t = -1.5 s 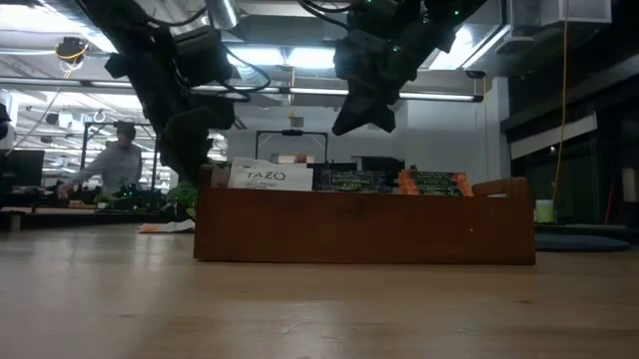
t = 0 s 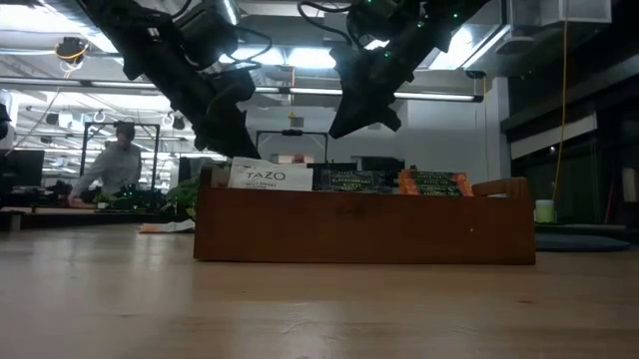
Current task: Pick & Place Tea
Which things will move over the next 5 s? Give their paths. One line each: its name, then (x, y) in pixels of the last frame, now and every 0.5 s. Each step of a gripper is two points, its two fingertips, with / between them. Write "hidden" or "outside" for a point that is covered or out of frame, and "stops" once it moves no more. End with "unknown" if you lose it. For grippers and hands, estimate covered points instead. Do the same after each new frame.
robot's left gripper: (259, 164)/(261, 163) (298, 158)/(300, 157) (311, 183)/(312, 183) (312, 196)/(313, 196) (320, 194)/(320, 194) (329, 204)/(329, 204) (327, 206)/(327, 206) (311, 227)/(311, 227) (305, 229)/(305, 229) (301, 234)/(301, 234) (306, 216)/(306, 216)
robot's right gripper: (331, 135)/(333, 137) (334, 137)/(336, 139) (391, 157)/(391, 157) (406, 142)/(407, 142) (410, 141)/(410, 141) (408, 140)/(409, 140) (407, 140)/(408, 140) (407, 141)/(408, 141) (407, 140)/(408, 141) (403, 140)/(404, 140) (412, 141)/(413, 142)

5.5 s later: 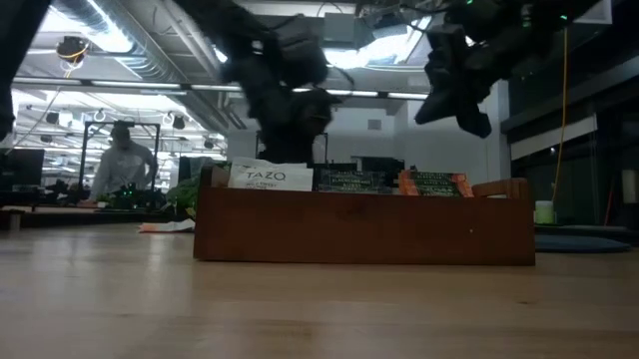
orange peach tea packet: hidden hidden hidden hidden hidden hidden hidden hidden hidden (333, 151) (330, 136)
robot's left gripper: (313, 187)/(313, 187) (307, 201)/(307, 201) (308, 231)/(308, 231) (305, 241)/(305, 241) (308, 240)/(308, 239) (315, 236)/(315, 236) (318, 234)/(318, 234) (318, 234)/(318, 234) (322, 192)/(323, 191) (304, 136)/(310, 125) (298, 111)/(302, 94)
robot's right gripper: (415, 122)/(416, 124) (384, 146)/(390, 160) (372, 190)/(380, 202) (372, 198)/(377, 204) (363, 213)/(373, 226) (361, 211)/(372, 225) (356, 222)/(368, 237) (346, 225)/(351, 231) (348, 222)/(348, 223) (342, 169)/(342, 169) (336, 134)/(336, 134)

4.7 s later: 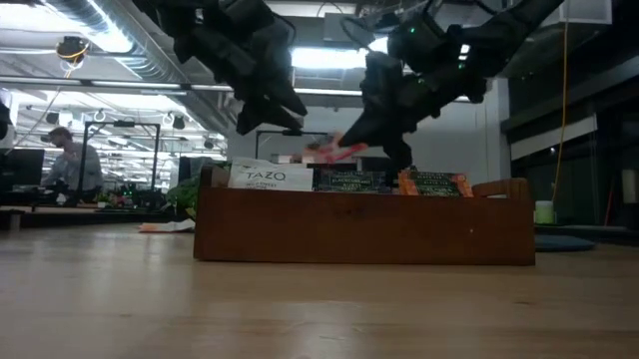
orange peach tea packet: (333, 151) (327, 127) (321, 108) (319, 100) (319, 100) (316, 97) (314, 93) (318, 91) (337, 74) (384, 67) (430, 105)
robot's left gripper: (299, 126)/(305, 113) (299, 108)/(302, 91) (298, 112)/(301, 96) (298, 107)/(301, 90) (296, 104)/(298, 86) (296, 97)/(297, 77) (297, 89)/(297, 83) (299, 84)/(299, 84) (306, 68)/(306, 68) (359, 52)/(359, 52) (404, 94)/(404, 93)
robot's right gripper: (340, 147)/(340, 147) (325, 112)/(325, 112) (333, 106)/(333, 107) (324, 98)/(324, 99) (328, 99)/(328, 99) (322, 93)/(322, 94) (320, 91)/(320, 91) (331, 90)/(333, 99) (385, 67)/(390, 83) (405, 67)/(414, 81) (407, 72)/(417, 86)

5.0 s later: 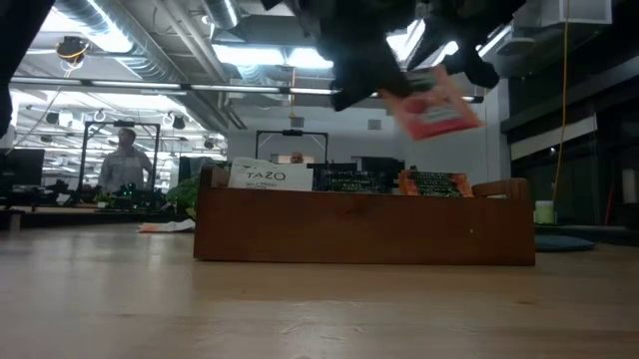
orange peach tea packet: (430, 105) (440, 125) (445, 145) (444, 160) (444, 180) (440, 210) stops
orange and white tea packet: (167, 227) (167, 227) (167, 227) (167, 227) (167, 227) (167, 227) (167, 227) (167, 227) (167, 227) (169, 225) (180, 214)
robot's left gripper: (404, 94)/(404, 93) (418, 98)/(418, 98) (420, 126)/(420, 126) (416, 150)/(416, 150) (418, 153)/(419, 150) (404, 134)/(407, 126) (363, 94)/(365, 84) (238, 123)/(242, 116) (202, 182)/(208, 177) (196, 214)/(197, 213) (230, 230)/(230, 230)
robot's right gripper: (407, 72)/(417, 86) (417, 89)/(428, 101) (420, 93)/(430, 104) (420, 93)/(430, 104) (420, 93)/(430, 104) (420, 92)/(431, 103) (425, 87)/(434, 99) (389, 47)/(397, 63) (322, 54)/(329, 71) (324, 79)/(330, 92) (324, 80)/(331, 92)

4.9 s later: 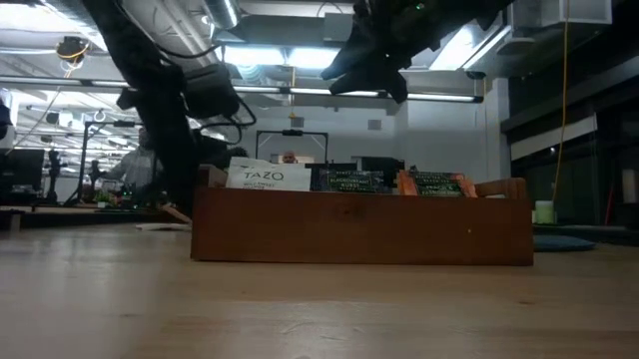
robot's left gripper: (213, 232)/(213, 232) (246, 245)/(246, 245) (250, 245)/(251, 245) (259, 241)/(259, 241) (264, 238)/(264, 237) (266, 236)/(267, 235) (268, 234)/(269, 234) (267, 231)/(271, 228) (272, 173)/(277, 168) (257, 151)/(262, 145) (261, 102)/(262, 93)
robot's right gripper: (324, 79)/(330, 92) (333, 110)/(341, 124) (303, 159)/(314, 178) (310, 201)/(331, 218) (299, 213)/(321, 230) (295, 218)/(315, 236) (299, 228)/(310, 238) (306, 235)/(307, 236) (307, 230)/(308, 230) (301, 157)/(301, 158) (292, 118)/(292, 118)

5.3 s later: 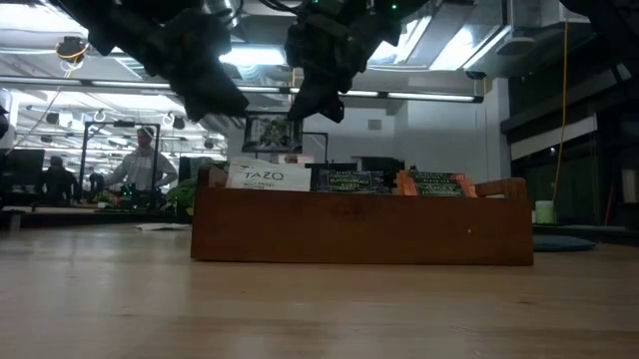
dark blackcurrant tea packet: (273, 133) (259, 120) (261, 98) (263, 75) (266, 57) (273, 53) (279, 50) (309, 59) (340, 45) (361, 87) (360, 157)
robot's left gripper: (247, 116)/(247, 107) (248, 117)/(248, 108) (247, 112)/(247, 111) (263, 93)/(264, 92) (260, 49)/(259, 48) (266, 41)/(266, 39) (266, 48)/(266, 43) (266, 58)/(266, 48) (257, 101)/(258, 92) (252, 88)/(252, 76) (249, 80)/(248, 67)
robot's right gripper: (291, 118)/(291, 118) (280, 106)/(280, 106) (273, 99)/(274, 101) (309, 73)/(311, 84) (291, 33)/(295, 54) (285, 25)/(288, 43) (287, 29)/(287, 30) (320, 46)/(320, 47) (349, 30)/(349, 31) (364, 66)/(363, 66) (359, 131)/(359, 131)

